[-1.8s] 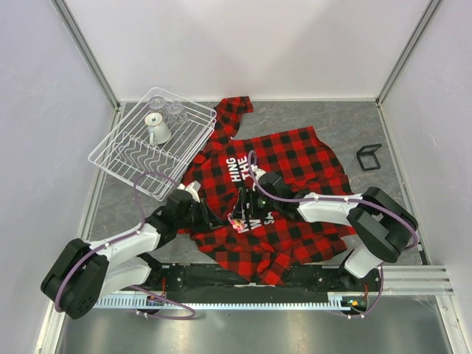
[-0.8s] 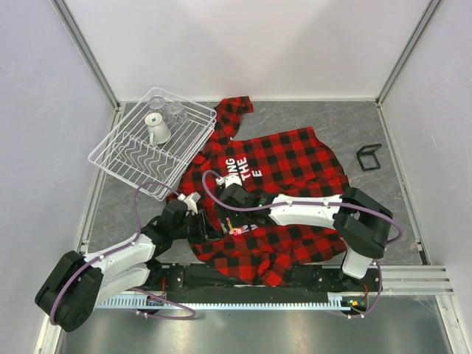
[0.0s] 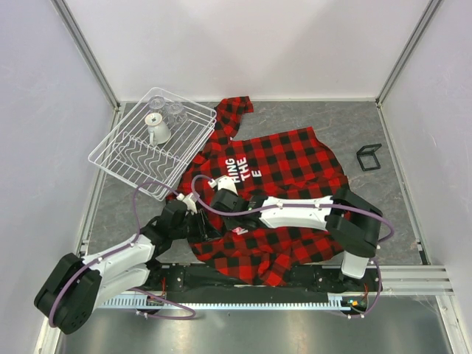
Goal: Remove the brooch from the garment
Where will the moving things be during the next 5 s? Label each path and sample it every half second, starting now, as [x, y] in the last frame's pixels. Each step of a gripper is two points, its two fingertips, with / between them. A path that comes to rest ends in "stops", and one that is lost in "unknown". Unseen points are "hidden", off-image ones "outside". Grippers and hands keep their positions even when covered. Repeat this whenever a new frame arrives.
robot's left gripper: [220, 236]/[221, 235] [219, 236]/[220, 236] [219, 237]/[221, 236] [219, 236]/[221, 236] [220, 235]/[221, 235] [220, 235]/[222, 234] [220, 235]/[222, 234] [220, 235]/[222, 234] [221, 234]/[222, 233] [228, 219]/[228, 219] [228, 219]/[228, 219]
robot's right gripper: [228, 219]/[230, 218] [234, 217]/[234, 217] [234, 213]/[234, 213] [240, 217]/[240, 217] [233, 216]/[244, 212] [232, 222]/[240, 217] [230, 222]/[239, 217] [232, 218]/[239, 214] [235, 215]/[237, 215] [234, 218]/[234, 218] [234, 217]/[234, 217]

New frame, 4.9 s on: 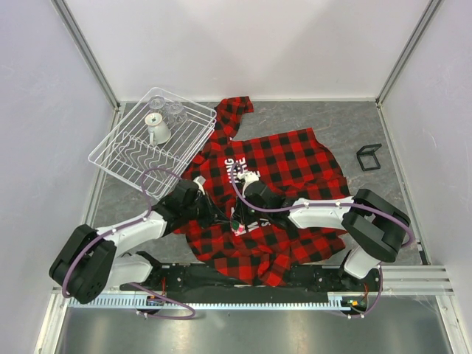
pink flower brooch: [237, 226] [236, 226] [237, 228] [237, 229] [236, 230] [235, 228] [240, 222] [254, 213] [254, 206] stops
robot's left gripper: [228, 220]/[228, 220] [228, 219]/[228, 219] [230, 221]/[230, 221] [233, 223]/[233, 223] [230, 223]/[230, 223] [225, 222]/[227, 221] [221, 223]/[226, 220] [227, 213]/[232, 213] [241, 215]/[243, 217] [249, 213]/[248, 215] [256, 209]/[257, 210]
robot's right gripper: [234, 217]/[234, 217] [233, 217]/[233, 217] [234, 219]/[234, 219] [236, 220]/[236, 220] [233, 221]/[233, 221] [234, 220]/[234, 220] [238, 212]/[238, 212] [254, 203]/[254, 203] [253, 196]/[253, 196] stops

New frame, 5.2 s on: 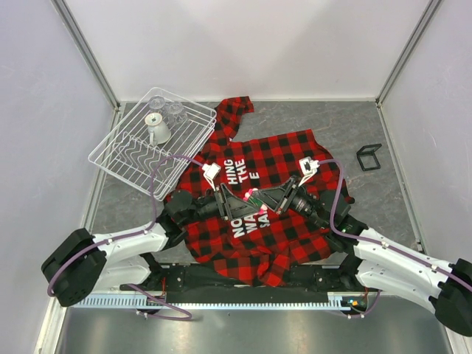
pink flower brooch: [255, 201] [257, 201] [256, 205] [257, 206] [257, 206] [256, 206] [254, 209] stops
robot's left gripper: [258, 208]/[259, 208] [257, 204]/[258, 205] [258, 205]/[258, 205] [256, 207]/[256, 207] [256, 208]/[256, 208] [256, 209]/[257, 209] [256, 214]/[257, 214] [243, 217]/[243, 221] [243, 216]/[245, 218] [247, 213]/[247, 215] [248, 214]/[248, 214]
robot's right gripper: [254, 192]/[254, 192] [255, 192]/[255, 192] [253, 195]/[253, 195] [256, 196]/[256, 196] [256, 196]/[256, 196] [253, 197]/[253, 197] [249, 203]/[249, 203] stops

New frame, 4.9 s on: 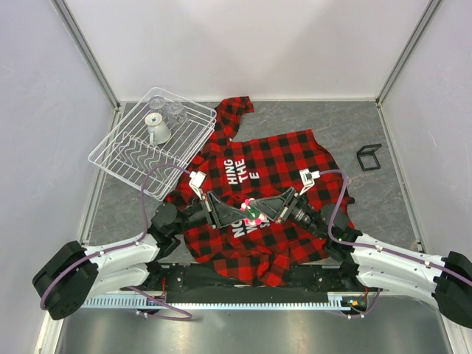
robot's right gripper: [250, 203]/[250, 203] [255, 209]/[259, 206] [251, 215]/[253, 212] [252, 215]/[254, 213] [252, 213]/[253, 213] [253, 208]/[254, 208] [253, 202]/[254, 202] stops

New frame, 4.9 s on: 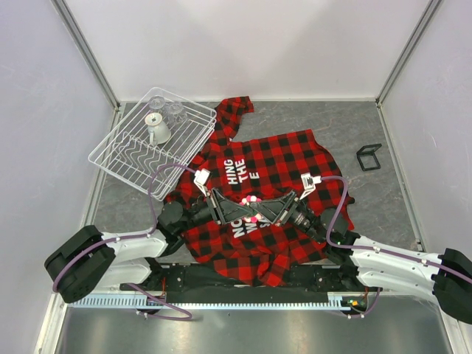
robot's left gripper: [253, 210]/[253, 210] [253, 210]/[253, 210] [253, 211]/[253, 211] [254, 214]/[254, 214] [255, 217]/[255, 217] [253, 219]/[254, 220] [245, 222]/[246, 223] [246, 221]/[246, 221] [243, 217]/[243, 217] stops
robot's right gripper: [251, 203]/[252, 203] [251, 204]/[252, 203] [251, 204]/[252, 204] [251, 208]/[251, 208] [250, 209]/[251, 209] [250, 212]/[251, 211] [252, 212]/[252, 211] [251, 212]/[252, 212] [251, 215]/[254, 212] [254, 217]/[256, 214] [255, 211]/[255, 211]

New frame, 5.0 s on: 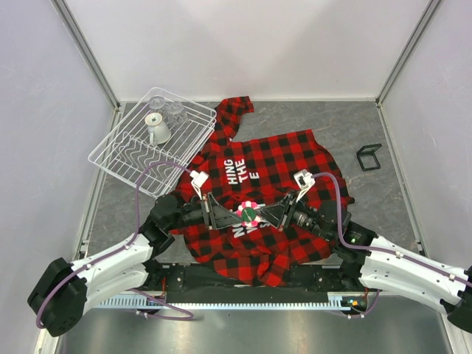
pink flower brooch: [249, 214] [288, 178] [344, 163] hidden hidden hidden hidden hidden hidden hidden hidden
robot's left gripper: [243, 219]/[243, 219] [229, 208]/[235, 211] [228, 210]/[236, 213] [231, 211]/[239, 215] [238, 211]/[246, 214] [242, 209]/[250, 212] stops
robot's right gripper: [256, 210]/[256, 210] [293, 175]/[293, 175] [348, 168]/[348, 168] [364, 159]/[364, 159] [363, 158]/[363, 158] [368, 160]/[368, 160] [370, 159]/[370, 159] [370, 157]/[370, 157] [371, 155]/[371, 155] [369, 155]/[370, 154] [359, 158]/[367, 153]

